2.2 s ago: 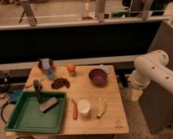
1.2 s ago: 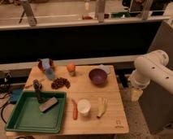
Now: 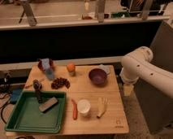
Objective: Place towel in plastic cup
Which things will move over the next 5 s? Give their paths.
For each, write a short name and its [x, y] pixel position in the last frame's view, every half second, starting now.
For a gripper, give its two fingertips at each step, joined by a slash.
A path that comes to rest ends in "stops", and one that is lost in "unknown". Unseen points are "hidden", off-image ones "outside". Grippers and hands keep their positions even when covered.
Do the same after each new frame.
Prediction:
robot's right gripper: [127, 96]/[120, 77] [119, 91]/[113, 73] [116, 88]/[110, 70] [110, 84]/[105, 67] [106, 81]/[101, 66] [105, 80]/[101, 64] [117, 79]/[114, 64] [121, 78]/[117, 63] [111, 73]/[106, 61] [109, 74]/[104, 61] [109, 76]/[104, 63]

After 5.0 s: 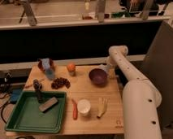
small light blue towel: [104, 69] [104, 69] [104, 69] [104, 69] [104, 69] [104, 69] [104, 69] [105, 69] [104, 68] [103, 67] [102, 66]
robot's right gripper: [109, 76]/[104, 63] [109, 77]/[103, 64] [110, 77]/[102, 65] [110, 77]/[100, 67] [109, 77]/[99, 68] [110, 76]/[100, 67] [110, 77]/[101, 67] [110, 77]/[102, 67] [109, 77]/[101, 67] [106, 75]/[103, 71] [105, 74]/[104, 73]

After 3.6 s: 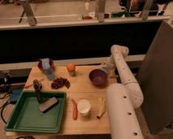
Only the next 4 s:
small light blue towel: [105, 69] [104, 68] [103, 67] [102, 66] [101, 64] [100, 63] [99, 62] [98, 61] [97, 60]
robot's right gripper: [110, 77]/[102, 67] [109, 77]/[101, 67] [106, 74]/[103, 72] [105, 74]/[104, 73] [105, 72]/[104, 72] [105, 71]/[104, 70] [104, 69]/[103, 68] [100, 67]/[99, 66] [95, 65]/[94, 65]

